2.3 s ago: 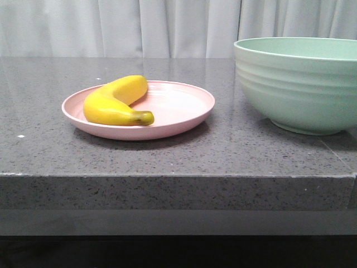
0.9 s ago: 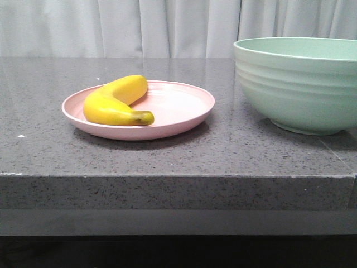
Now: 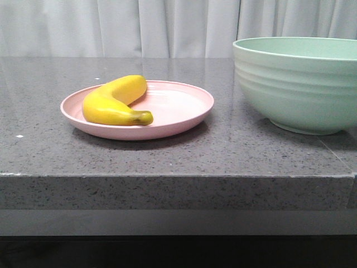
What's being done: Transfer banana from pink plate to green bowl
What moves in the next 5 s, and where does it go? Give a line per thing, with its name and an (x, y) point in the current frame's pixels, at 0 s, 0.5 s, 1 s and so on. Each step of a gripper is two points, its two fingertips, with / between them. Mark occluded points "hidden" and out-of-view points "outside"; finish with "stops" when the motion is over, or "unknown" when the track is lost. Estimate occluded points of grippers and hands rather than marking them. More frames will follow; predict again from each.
yellow banana: (115, 102) (115, 102) (115, 102) (115, 102) (115, 102) (115, 102) (127, 83) (170, 3) (200, 1) (203, 9) (220, 13)
robot's left gripper: outside outside outside (52, 43)/(96, 43) (87, 94)/(123, 95) (92, 111)/(124, 113) (110, 96)/(127, 96) (163, 4)/(185, 0) outside outside outside

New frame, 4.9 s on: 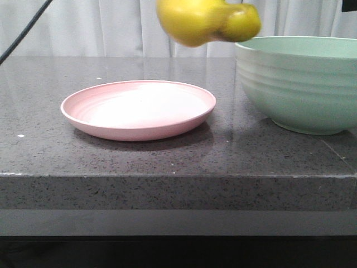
yellow banana: (206, 16) (273, 1) (282, 24) (291, 46) (300, 68) stops
robot's right gripper: outside outside outside (308, 0)/(329, 6) outside/(329, 7) outside outside outside outside outside outside

